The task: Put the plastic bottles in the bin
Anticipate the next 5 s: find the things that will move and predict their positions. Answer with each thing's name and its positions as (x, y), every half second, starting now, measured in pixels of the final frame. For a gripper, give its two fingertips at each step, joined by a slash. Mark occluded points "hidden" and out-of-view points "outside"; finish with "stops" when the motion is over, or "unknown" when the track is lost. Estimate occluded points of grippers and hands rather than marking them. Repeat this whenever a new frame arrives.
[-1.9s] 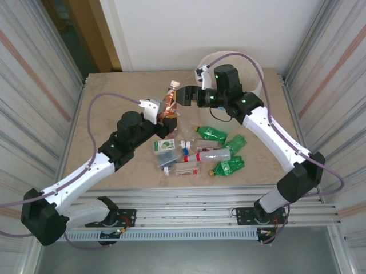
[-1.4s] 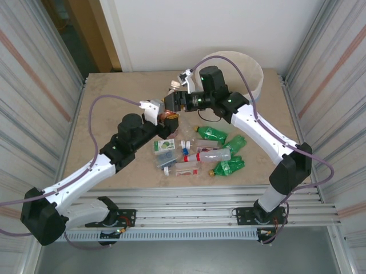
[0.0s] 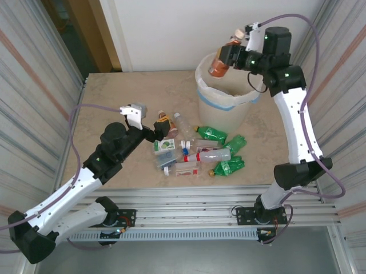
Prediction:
brown coffee bottle: (226, 54) (232, 69) (227, 79) (226, 88) (225, 93) stops
brown coffee bottle: (168, 124) (168, 124) (168, 124) (168, 124) (168, 124) (168, 124) (168, 124) (166, 125) (162, 126) (159, 126) (154, 122)
robot's left gripper: (148, 109)/(168, 117) (145, 111)/(165, 118) (141, 114)/(162, 118) (139, 116)/(160, 118) (138, 118)/(158, 116) (149, 123)/(167, 119) (159, 127)/(174, 123) (159, 129)/(173, 125) (157, 129)/(169, 126) (156, 129)/(166, 126) (149, 125)/(159, 122)
robot's right gripper: (220, 52)/(228, 53) (226, 68)/(235, 70) (220, 79)/(230, 81) (218, 77)/(232, 78) (233, 70)/(252, 71) (246, 88)/(269, 91) (249, 93)/(272, 97) (248, 95)/(271, 98) (246, 95)/(269, 99) (245, 94)/(268, 99) (244, 93)/(266, 97)

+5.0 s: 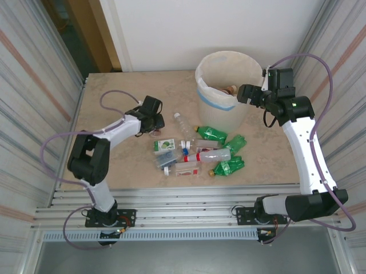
brown coffee bottle: (154, 122) (151, 115) (157, 111) (160, 111) (163, 111) (166, 110) (188, 86) (232, 58) (236, 64) (232, 78) (231, 83)
robot's left gripper: (149, 125)/(159, 122) (148, 119)/(158, 117) (157, 113)/(165, 115) (165, 115)/(173, 119) (166, 114)/(174, 118) (163, 112)/(178, 121) (159, 110)/(173, 121) (158, 111)/(173, 122) (155, 111)/(170, 122) (154, 111)/(169, 121) (152, 113)/(168, 121)
robot's right gripper: (244, 93)/(266, 97) (230, 89)/(250, 93) (190, 92)/(205, 92) (164, 99)/(174, 98) (160, 102)/(165, 101) (163, 100)/(167, 99) (188, 71)/(194, 70) (233, 44)/(240, 44) (236, 53)/(243, 53) (229, 69)/(236, 70) (223, 73)/(235, 75)

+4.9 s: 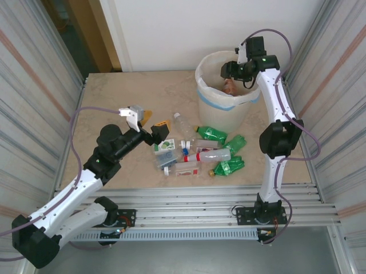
brown coffee bottle: (230, 82) (238, 85) stops
robot's left gripper: (152, 112)/(168, 121) (151, 113)/(168, 120) (151, 115)/(169, 121) (152, 116)/(170, 121) (163, 126)/(178, 134) (182, 149)/(191, 166) (184, 154)/(191, 170) (186, 157)/(191, 171) (186, 161)/(191, 175) (186, 166)/(189, 175) (189, 163)/(192, 171)
robot's right gripper: (224, 74)/(235, 75) (224, 71)/(237, 73) (231, 64)/(248, 66) (237, 79)/(259, 80) (247, 92)/(271, 95) (249, 94)/(274, 97) stops

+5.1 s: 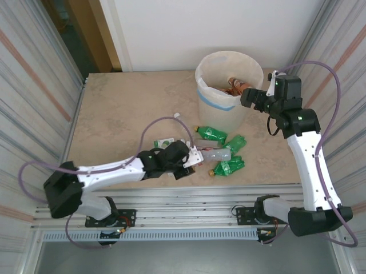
clear bottle with red label and white cap: (185, 164) (170, 127) (168, 119) (168, 118) (170, 113) (184, 87) (217, 59) (232, 64) (233, 76) (232, 83) (229, 89)
robot's left gripper: (190, 159)/(193, 168) (169, 124)/(176, 130) (166, 116)/(174, 121) (166, 114)/(174, 119) (164, 112)/(179, 121) (148, 119)/(166, 131) (129, 135)/(148, 139) (125, 139)/(145, 141) (129, 140)/(149, 142) (132, 139)/(152, 142) (137, 137)/(158, 141)
robot's right gripper: (247, 94)/(270, 98) (225, 92)/(242, 94) (173, 105)/(188, 101) (159, 113)/(172, 108) (161, 112)/(170, 109) (175, 84)/(185, 81) (217, 44)/(230, 44) (229, 54)/(241, 55) (227, 66)/(241, 66) (226, 75)/(239, 73) (218, 78)/(236, 75)

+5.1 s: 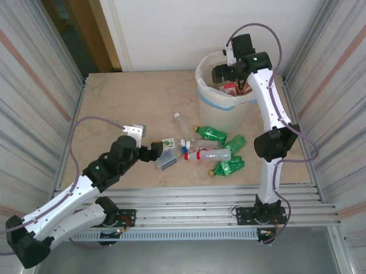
clear bottle with blue cap: (170, 158) (170, 158) (170, 158) (170, 158) (170, 158) (170, 158) (169, 155) (170, 139) (171, 123) (177, 107) (193, 89)
robot's left gripper: (139, 137)/(160, 142) (149, 140)/(166, 147) (158, 151)/(172, 161) (160, 155)/(171, 164) (162, 157)/(171, 166) (160, 162)/(171, 171) (163, 163)/(171, 170) (166, 153)/(175, 159) (165, 127)/(174, 131) (170, 123)/(179, 128) (166, 120)/(181, 128)
robot's right gripper: (217, 77)/(236, 74) (226, 70)/(249, 67) (245, 86)/(269, 88) (246, 88)/(270, 91) (245, 90)/(268, 94) (245, 91)/(268, 95) (244, 90)/(267, 94) (236, 93)/(258, 96) (192, 108)/(205, 105) (166, 116)/(177, 112) (166, 113)/(174, 110)

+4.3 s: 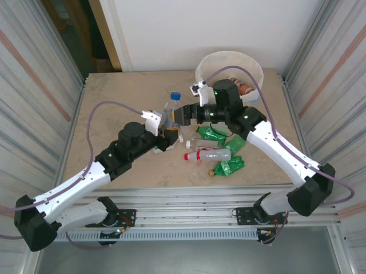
clear bottle with blue cap: (171, 114) (187, 96) (202, 79) (225, 58) (242, 59) (245, 75) (244, 79) (243, 84) stops
robot's left gripper: (169, 123)/(178, 128) (169, 122)/(178, 127) (156, 120)/(173, 130) (147, 131)/(165, 138) (141, 129)/(160, 136) (140, 129)/(159, 135) (140, 129)/(159, 135) (137, 130)/(157, 136) (133, 125)/(154, 130) (153, 126)/(168, 138) (158, 132)/(170, 145)
robot's right gripper: (172, 115)/(184, 110) (166, 115)/(173, 112) (175, 97)/(183, 93) (220, 58)/(230, 56) (238, 60)/(248, 60) (241, 72)/(251, 71) (235, 76)/(251, 73) (230, 73)/(245, 69) (232, 70)/(255, 67) (245, 84)/(271, 84) (251, 87)/(277, 89)

